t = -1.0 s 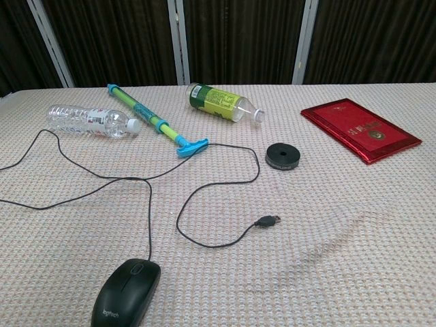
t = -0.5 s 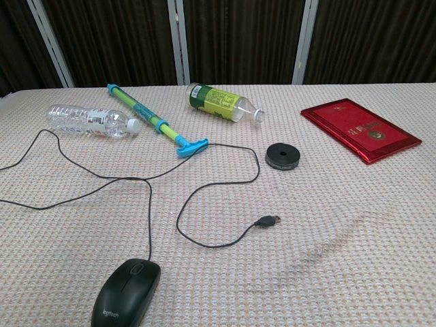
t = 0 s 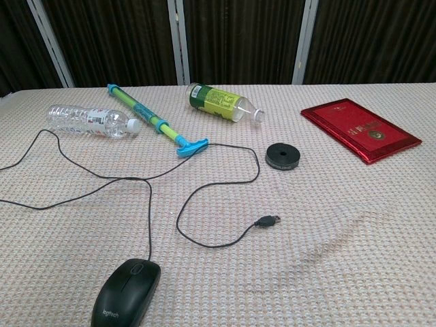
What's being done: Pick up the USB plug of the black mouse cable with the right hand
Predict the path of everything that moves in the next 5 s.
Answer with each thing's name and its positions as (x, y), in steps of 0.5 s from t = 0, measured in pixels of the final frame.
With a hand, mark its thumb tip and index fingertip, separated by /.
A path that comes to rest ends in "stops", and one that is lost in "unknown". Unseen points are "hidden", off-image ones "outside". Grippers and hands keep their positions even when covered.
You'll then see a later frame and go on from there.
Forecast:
black USB plug of mouse cable: (268, 221) (268, 221) (268, 221) (268, 221) (268, 221) (268, 221) (268, 221) (264, 217) (272, 194) (277, 169) (289, 164)
right robot hand: outside (435, 194)/(420, 142) (337, 219)/(311, 167) (288, 235)/(270, 192) (273, 234)/(263, 203) (268, 236)/(262, 211) (265, 233)/(261, 215) (260, 225)/(258, 215) (268, 202)/(266, 192) (273, 174)/(275, 165) (284, 167)/(290, 163)

